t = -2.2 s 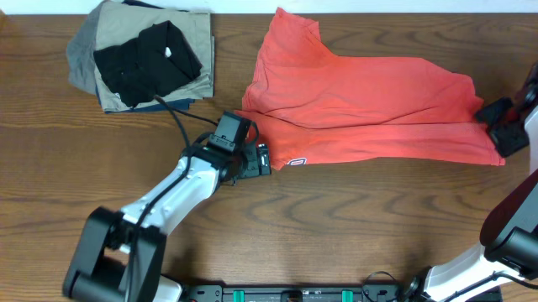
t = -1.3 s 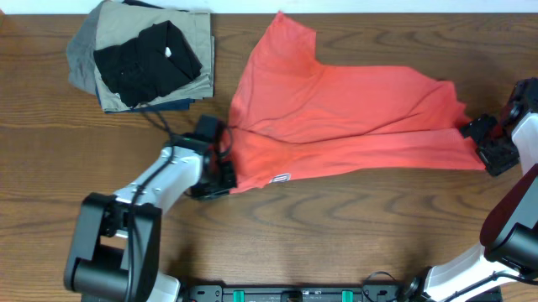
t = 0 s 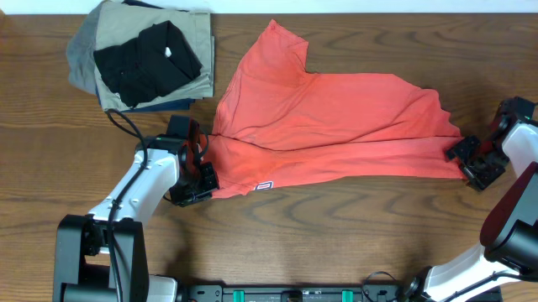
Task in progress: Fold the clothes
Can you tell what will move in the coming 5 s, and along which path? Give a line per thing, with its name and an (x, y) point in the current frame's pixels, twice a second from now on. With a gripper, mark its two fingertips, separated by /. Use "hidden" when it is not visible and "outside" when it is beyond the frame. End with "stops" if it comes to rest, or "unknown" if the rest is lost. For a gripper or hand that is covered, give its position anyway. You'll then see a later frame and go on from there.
red t-shirt: (322, 125) (323, 126) (326, 130) (338, 148) (343, 158) stops
left gripper: (200, 193)/(208, 190) (201, 194)/(209, 191) (203, 198)/(212, 195) (211, 215)/(219, 213) (197, 229)/(234, 218) (190, 219)/(243, 203) (197, 205)/(239, 195) (207, 200)/(232, 196) (222, 187)/(231, 185) (231, 164)/(237, 163) (223, 154)/(257, 146)
right gripper: (450, 154)/(474, 185) (455, 158)/(475, 185) (465, 165)/(479, 188) (492, 186)/(500, 202) (500, 182)/(513, 221) (486, 167)/(507, 222) (477, 162)/(500, 216) stops

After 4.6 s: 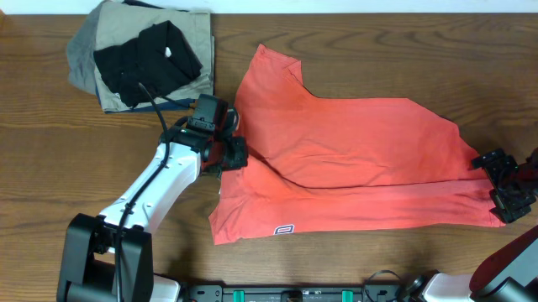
left gripper: (232, 160)/(239, 159) (220, 153)/(261, 143) (219, 183)/(268, 168) (236, 191)/(283, 180) (245, 187)/(277, 180) (261, 171)/(271, 169) (261, 170)/(270, 168) (262, 171)/(270, 168) (263, 172)/(270, 169) (263, 173)/(271, 169) (267, 159)/(274, 156)

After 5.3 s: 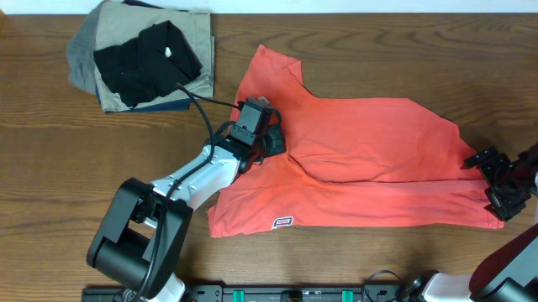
left gripper: (270, 151)/(277, 148) (243, 144)/(283, 129) (203, 95)/(255, 82) (216, 71)/(261, 71) (222, 74)/(262, 81) (238, 81)/(271, 90) (243, 84)/(263, 90) (249, 87)/(257, 89) stops
right gripper: (467, 164)/(495, 216) (484, 132)/(514, 182) (445, 115)/(491, 155) (425, 120)/(477, 153) (425, 122)/(477, 154) (425, 123)/(477, 155) (426, 122)/(479, 154) (432, 117)/(485, 148) (439, 119)/(485, 148) (446, 124)/(484, 149) (453, 128)/(483, 151)

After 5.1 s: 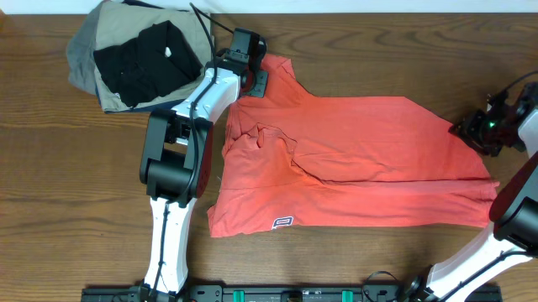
red t-shirt: (341, 159) (344, 160) (346, 168) (347, 178) (347, 184) (347, 188) stops
left gripper: (250, 87)/(256, 89) (247, 86)/(254, 88) (238, 98)/(245, 99) (231, 132)/(239, 133) (224, 158)/(242, 159) (214, 173)/(248, 175) (208, 183)/(251, 185) stops
right gripper: (454, 129)/(483, 151) (467, 126)/(484, 140) (474, 129)/(485, 138) (480, 140)/(490, 149) (480, 144)/(499, 161) (477, 140)/(509, 171) (461, 138)/(500, 175) (439, 140)/(476, 172) (438, 144)/(473, 171) (439, 148)/(469, 170) (449, 155)/(469, 171)

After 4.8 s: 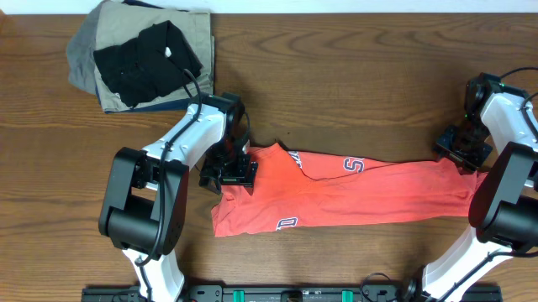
red t-shirt: (347, 190) (347, 191) (347, 191) (347, 191) (350, 192) (354, 193) (356, 194) (356, 194) (343, 192) (321, 191) (277, 192)
left gripper: (208, 185)/(251, 186) (210, 185)/(250, 186) (210, 185)/(250, 186) (210, 185)/(250, 186) (211, 186)/(248, 187) (211, 186)/(247, 188) (219, 185)/(253, 188) (239, 180)/(269, 188) (229, 184)/(249, 187) (206, 188)/(219, 187) (157, 193)/(169, 190)
right gripper: (440, 153)/(466, 170) (461, 159)/(473, 172) (464, 159)/(479, 171) (446, 159)/(469, 176) (458, 160)/(481, 177) (471, 160)/(492, 178) (471, 160)/(494, 177) (452, 157)/(479, 174) (434, 172)/(454, 187) (419, 179)/(436, 193) (415, 176)/(435, 189)

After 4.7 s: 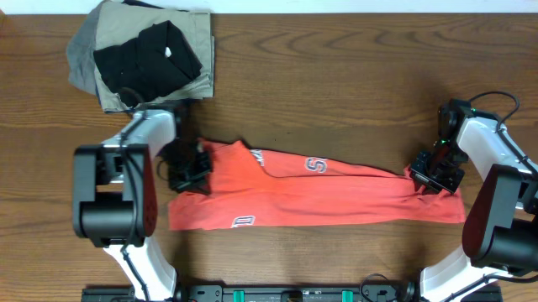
red t-shirt: (306, 191) (258, 192) (247, 193) (247, 193) (242, 193) (274, 190) (299, 188) (294, 188) (284, 188) (280, 188) (278, 188)
left gripper: (188, 189)/(200, 187) (136, 195)/(148, 191) (115, 201)/(158, 171) (117, 200)/(168, 165) (118, 200)/(169, 165) (118, 200)/(170, 166) (118, 200)/(169, 166) (119, 203)/(170, 169) stops
right gripper: (415, 177)/(434, 190) (415, 176)/(435, 189) (409, 159)/(450, 183) (379, 167)/(422, 191) (372, 180)/(388, 191) (408, 171)/(418, 178) (421, 157)/(431, 162) (383, 160)/(393, 164) (338, 167)/(348, 169) (320, 177)/(330, 178) (316, 189)/(328, 190)

